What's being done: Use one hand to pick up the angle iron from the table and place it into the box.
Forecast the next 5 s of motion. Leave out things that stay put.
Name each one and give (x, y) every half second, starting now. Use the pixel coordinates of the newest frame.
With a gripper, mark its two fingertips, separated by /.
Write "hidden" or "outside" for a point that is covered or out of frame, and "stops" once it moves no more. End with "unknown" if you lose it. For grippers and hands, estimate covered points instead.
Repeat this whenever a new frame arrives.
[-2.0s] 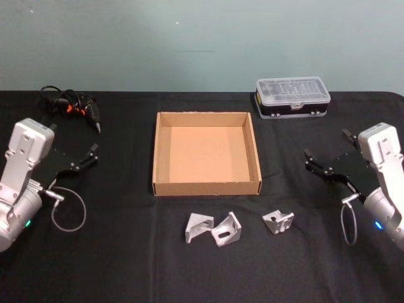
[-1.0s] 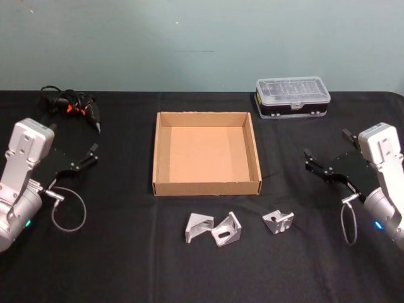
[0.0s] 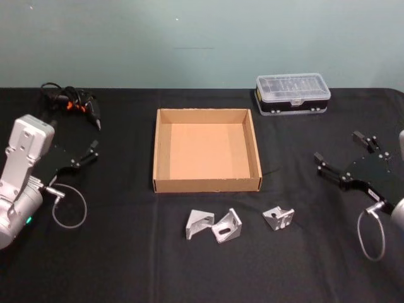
silver angle bracket: (278, 221) (278, 221) (278, 221) (278, 221) (278, 221) (278, 221) (278, 220) (278, 219) (278, 218) (278, 214) (269, 182)
robot's right gripper: (318, 159)/(356, 138) (304, 204)/(333, 174) (293, 228)/(325, 202) (278, 236)/(311, 212) (270, 229)/(304, 209) (267, 220)/(301, 201) (266, 220)/(300, 201) (269, 217)/(296, 203) (275, 214)/(290, 206) (275, 213)/(290, 205) (271, 176)/(287, 166)

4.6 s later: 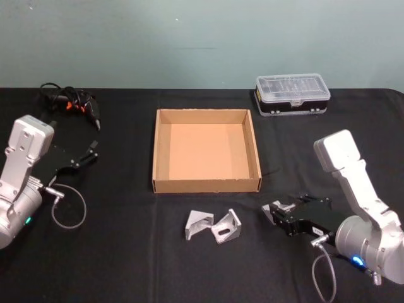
silver angle bracket: (278, 213) (266, 175) (253, 144) (236, 143) (232, 143) (230, 144) (228, 147) (227, 151) stops
robot's right gripper: (275, 209)/(290, 200) (269, 169)/(284, 159) (251, 137)/(265, 127) (233, 138)/(246, 128) (229, 138)/(242, 129) (225, 140)/(238, 131) (225, 140)/(238, 131) (218, 145)/(244, 127) (218, 145)/(246, 126) (222, 151)/(251, 129) (235, 190)/(266, 163)

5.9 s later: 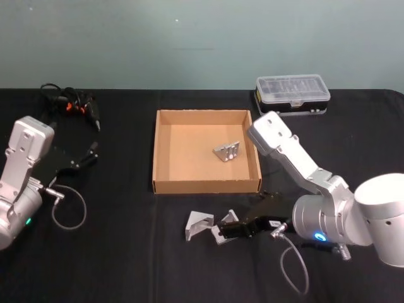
silver angle bracket: (227, 229) (227, 229) (227, 229) (227, 229) (227, 229) (227, 229) (228, 230) (229, 213) (232, 169) (220, 150) (208, 146)
robot's right gripper: (222, 226)/(251, 199) (218, 224)/(247, 199) (219, 224)/(248, 200) (219, 226)/(248, 202) (221, 223)/(245, 204) (228, 217)/(238, 209) (233, 214)/(236, 212) (235, 202)/(238, 200) (240, 158)/(242, 156) (227, 138)/(230, 136) (214, 135)/(216, 133)

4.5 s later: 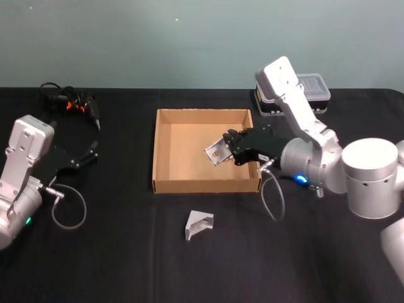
silver angle bracket: (220, 150) (208, 146) (206, 146) (205, 146) (207, 150) stops
robot's right gripper: (227, 138)/(230, 136) (214, 135)/(216, 133) (212, 135)/(214, 133) (210, 136)/(213, 134) (205, 140)/(216, 130) (199, 145)/(222, 126) (198, 145)/(225, 123) (200, 147)/(229, 123) (205, 182)/(230, 152) (209, 221)/(226, 185) (209, 239)/(223, 200)

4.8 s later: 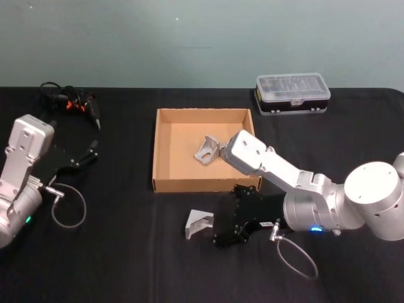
silver angle bracket: (199, 224) (199, 224) (199, 224) (199, 224) (199, 224) (198, 222) (197, 219) (193, 205) (187, 155) (182, 147) (181, 152)
robot's right gripper: (210, 237)/(224, 198) (204, 235)/(218, 198) (201, 238)/(215, 201) (199, 236)/(214, 201) (198, 234)/(213, 200) (201, 226)/(209, 208) (206, 218)/(208, 215) (203, 204)/(205, 201) (198, 155)/(200, 152) (193, 145)/(195, 143) (191, 151)/(193, 149)

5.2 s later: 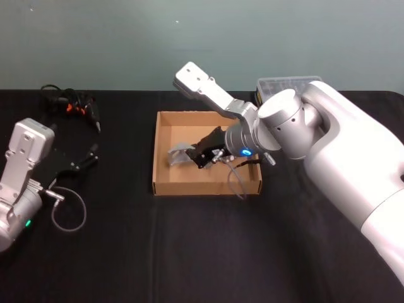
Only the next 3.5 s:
robot's right gripper: (191, 151)/(193, 149) (187, 154)/(194, 146) (182, 160)/(199, 140) (180, 162)/(201, 136) (187, 144)/(212, 119) (201, 136)/(232, 113) (212, 137)/(245, 116) (213, 140)/(246, 118)

